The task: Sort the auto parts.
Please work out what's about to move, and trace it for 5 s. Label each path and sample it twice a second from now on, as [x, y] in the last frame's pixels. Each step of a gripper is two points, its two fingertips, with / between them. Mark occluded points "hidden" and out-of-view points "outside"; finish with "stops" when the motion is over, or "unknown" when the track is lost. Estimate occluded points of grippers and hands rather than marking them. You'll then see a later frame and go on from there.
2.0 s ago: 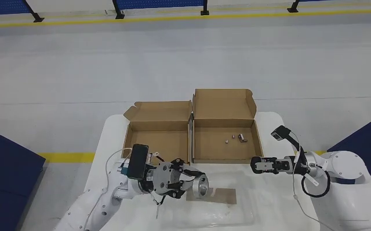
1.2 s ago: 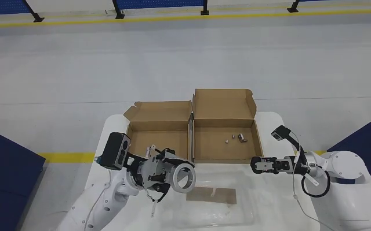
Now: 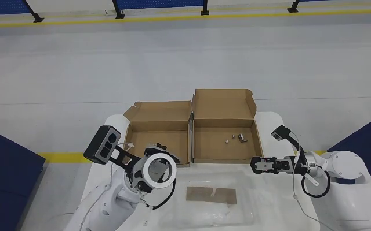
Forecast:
silver metal ring: [159, 170] [133, 174] [134, 173] [162, 160] [148, 172] [165, 169] [149, 161] [145, 158] [154, 158] [168, 150] [171, 138]
robot's left gripper: [168, 158]/[167, 159] [145, 158]/[144, 160] [146, 157]/[145, 159] [172, 144]/[172, 146] [157, 157]/[156, 159] [181, 150]/[180, 153] [158, 145]/[157, 147] [158, 142]/[157, 144] [170, 143]/[170, 145] [177, 136]/[177, 138] [178, 124]/[178, 124]

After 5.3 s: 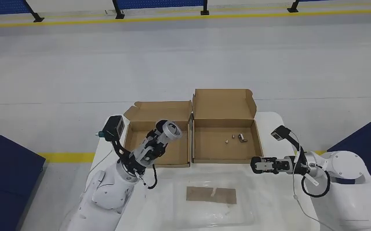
silver metal ring: [172, 131] [177, 128] [176, 131] [171, 129] [169, 132] [167, 134] [166, 137] [165, 141] [164, 145] [165, 149] [166, 150]
robot's left gripper: [175, 125]/[175, 126] [177, 124]/[178, 125] [174, 128]/[175, 129] [167, 129]/[168, 129] [170, 129]/[171, 128] [163, 137]/[164, 136] [162, 139]/[163, 139] [159, 144]/[160, 144] [160, 148]/[160, 148] [160, 150]/[160, 150] [160, 153]/[160, 152]

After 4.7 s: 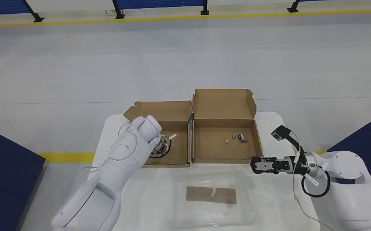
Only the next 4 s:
robot's left gripper: [159, 151]/[160, 151] [159, 154]/[162, 151] [150, 155]/[171, 137] [152, 151]/[173, 132] [162, 147]/[182, 125] [180, 163]/[192, 138] [187, 179]/[196, 154] [188, 182]/[198, 158] [188, 182]/[198, 158]

